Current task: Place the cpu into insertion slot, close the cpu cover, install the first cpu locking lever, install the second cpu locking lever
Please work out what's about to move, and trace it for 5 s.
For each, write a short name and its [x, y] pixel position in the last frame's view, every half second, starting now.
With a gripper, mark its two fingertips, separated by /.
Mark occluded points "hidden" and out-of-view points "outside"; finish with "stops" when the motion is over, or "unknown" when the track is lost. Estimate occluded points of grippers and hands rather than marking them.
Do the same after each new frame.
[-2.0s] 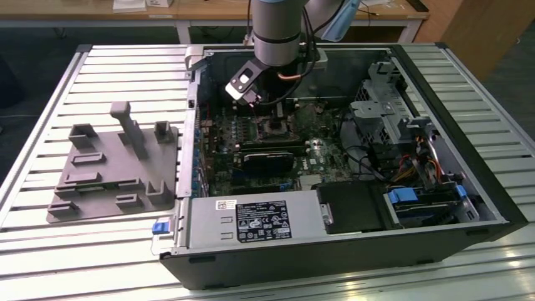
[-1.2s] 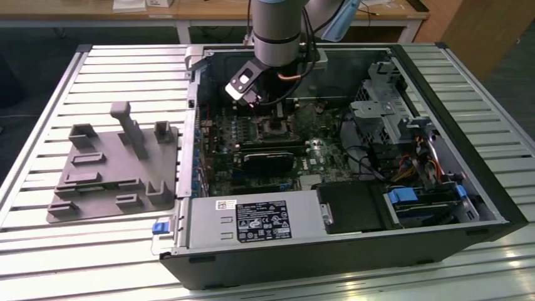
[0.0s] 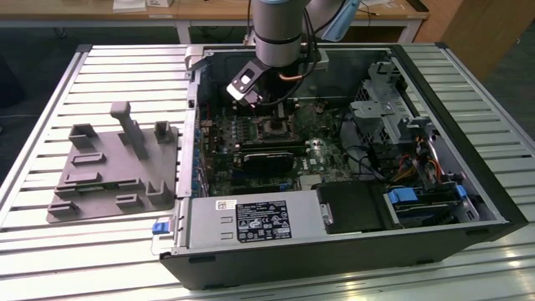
gripper: [276, 129]/[276, 129] [276, 130]/[276, 130] [276, 130]/[276, 130] [276, 130]/[276, 130] [276, 130]/[276, 130] [276, 129]/[276, 129] [277, 127]/[277, 127] [277, 125]/[277, 125] [277, 123]/[277, 122] [278, 119]/[278, 119] [278, 117]/[278, 117]

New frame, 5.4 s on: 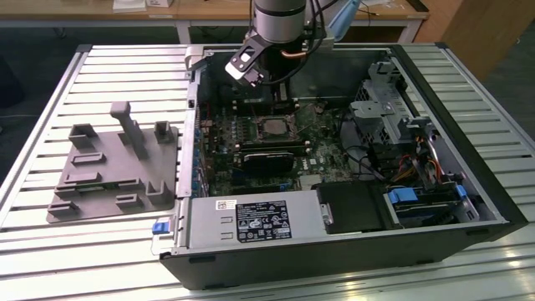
gripper: [278, 117]/[278, 116] [278, 116]/[278, 116] [278, 116]/[278, 116] [279, 114]/[279, 114] [279, 113]/[279, 112] [279, 113]/[279, 113] [283, 112]/[283, 112] [288, 112]/[288, 112] [295, 112]/[295, 112] [301, 112]/[301, 111] [308, 111]/[308, 111]

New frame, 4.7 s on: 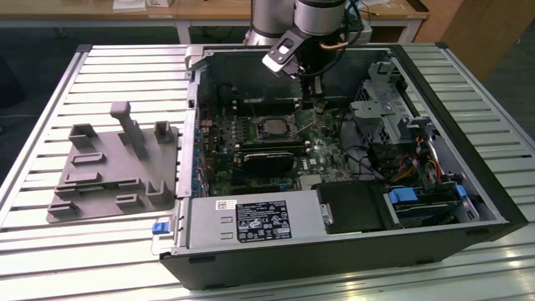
gripper: [304, 111]/[304, 111] [311, 111]/[311, 111] [318, 111]/[318, 111] [323, 111]/[323, 110] [323, 111]/[323, 111] [322, 115]/[322, 115] [321, 117]/[321, 117] [321, 119]/[321, 119] [321, 119]/[321, 119] [319, 119]/[319, 119] [316, 119]/[316, 119]

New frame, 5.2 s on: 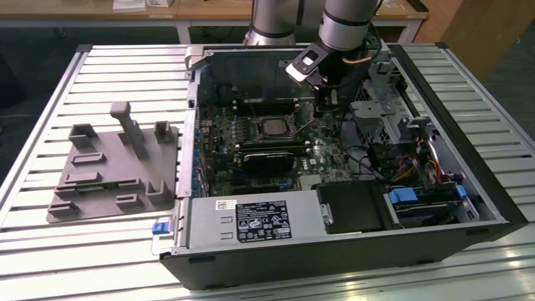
metal CPU locking lever: [305, 125] [304, 124] [303, 124] [301, 123] [298, 122] [297, 122] [295, 122] [293, 122] [292, 121] stops
gripper: [315, 119]/[315, 119] [314, 119]/[314, 119] [313, 119]/[313, 119] [310, 119]/[310, 119] [305, 120]/[305, 120] [301, 120]/[301, 120] [297, 120]/[297, 120] [295, 120]/[295, 120] [295, 120]/[295, 120] [292, 121]/[292, 121] [289, 122]/[289, 122]

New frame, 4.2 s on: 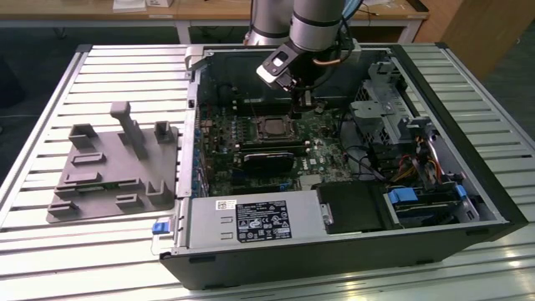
gripper: [294, 120]/[294, 120] [291, 121]/[291, 121] [288, 122]/[288, 122] [288, 122]/[288, 122] [286, 122]/[286, 122] [284, 122]/[284, 122] stops

